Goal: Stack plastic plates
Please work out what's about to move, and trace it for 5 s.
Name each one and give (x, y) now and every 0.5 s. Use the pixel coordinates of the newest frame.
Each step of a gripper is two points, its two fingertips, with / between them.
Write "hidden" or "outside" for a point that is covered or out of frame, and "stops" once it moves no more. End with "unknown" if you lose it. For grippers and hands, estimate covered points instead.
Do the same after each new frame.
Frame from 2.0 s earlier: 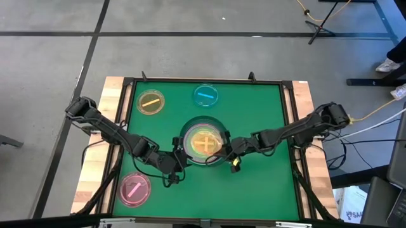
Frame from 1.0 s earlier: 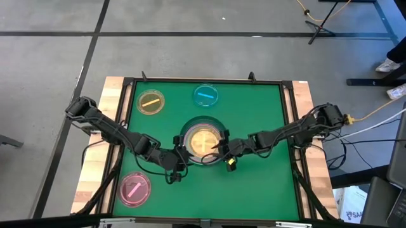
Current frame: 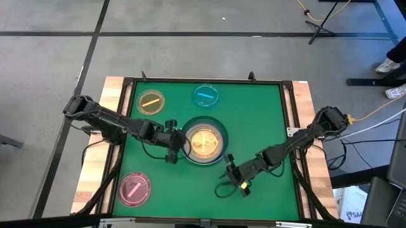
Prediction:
translucent orange plate: (150, 102) (150, 102) (150, 102) (150, 102) (151, 102) (150, 101) (164, 106) (177, 111) (191, 116) (199, 132) (203, 141)
robot's left gripper: (182, 140)/(182, 147) (173, 128)/(174, 134) (161, 113)/(164, 118) (157, 112)/(160, 116) (155, 111)/(159, 116) (157, 112)/(158, 113) (159, 113)/(159, 113) (167, 114)/(167, 114) (188, 130)/(188, 130) (196, 152)/(196, 152) (195, 153)/(195, 153)
robot's right gripper: (222, 185)/(220, 179) (226, 189)/(224, 184) (224, 186)/(222, 181) (224, 183)/(222, 177) (221, 176)/(220, 171) stops

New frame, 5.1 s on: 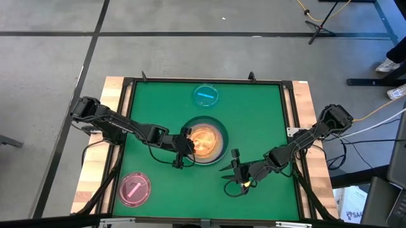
robot's left gripper: (195, 152)/(195, 152) (196, 150)/(195, 154) (204, 151)/(203, 156) (204, 149)/(204, 154) (200, 157)/(200, 162) stops
robot's right gripper: (221, 176)/(220, 171) (221, 176)/(220, 171) (220, 157)/(219, 151) (219, 118)/(221, 114) (223, 101)/(228, 95) (219, 92)/(225, 88) (215, 94)/(220, 91) (215, 96)/(217, 95) (214, 96)/(214, 96) (214, 96)/(214, 96) (217, 86)/(217, 86)

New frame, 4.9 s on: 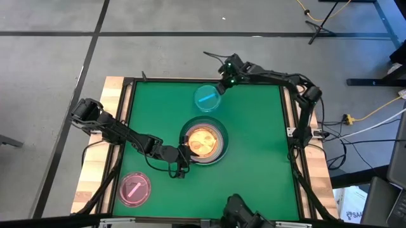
translucent blue plate: (207, 98) (206, 117) (205, 136) (204, 141) (203, 143) stops
robot's left gripper: (199, 157)/(199, 162) (199, 157)/(199, 162) (195, 159)/(194, 164) (195, 159)/(194, 164) (195, 159)/(194, 164) (195, 159)/(194, 164) (185, 161)/(184, 168) (150, 168)/(150, 175) (138, 171)/(139, 178) stops
robot's right gripper: (216, 87)/(216, 87) (221, 89)/(221, 89) (211, 121)/(211, 121) (206, 126)/(206, 126) (207, 130)/(207, 124) (215, 154)/(214, 147) (228, 167)/(227, 159) (227, 164)/(227, 157) stops

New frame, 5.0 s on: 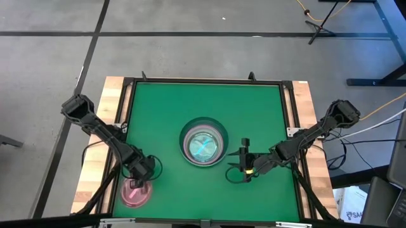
translucent pink plate: (136, 191) (156, 179) (177, 168) (197, 156) (199, 152) (200, 149) stops
robot's left gripper: (139, 174)/(139, 176) (146, 174)/(146, 174) (167, 169)/(167, 169) (188, 144)/(188, 144) (191, 130)/(191, 130) (191, 133)/(192, 134) (192, 132)/(193, 136) (196, 130)/(196, 134) (179, 124)/(179, 128) (168, 122)/(168, 125) (162, 123)/(162, 127)
robot's right gripper: (227, 163)/(227, 155) (230, 165)/(230, 158) (232, 163)/(232, 156) (232, 163)/(232, 156) (232, 163)/(232, 156) (232, 163)/(232, 156) (232, 163)/(232, 156) (234, 160)/(234, 152) (237, 143)/(237, 136) (244, 138)/(245, 131) (249, 137)/(250, 130)

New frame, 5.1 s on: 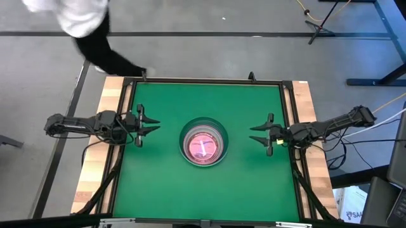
robot's right gripper: (250, 136)/(250, 129) (250, 137)/(250, 130) (252, 138)/(252, 138) (254, 136)/(253, 135) (255, 133)/(255, 132) stops

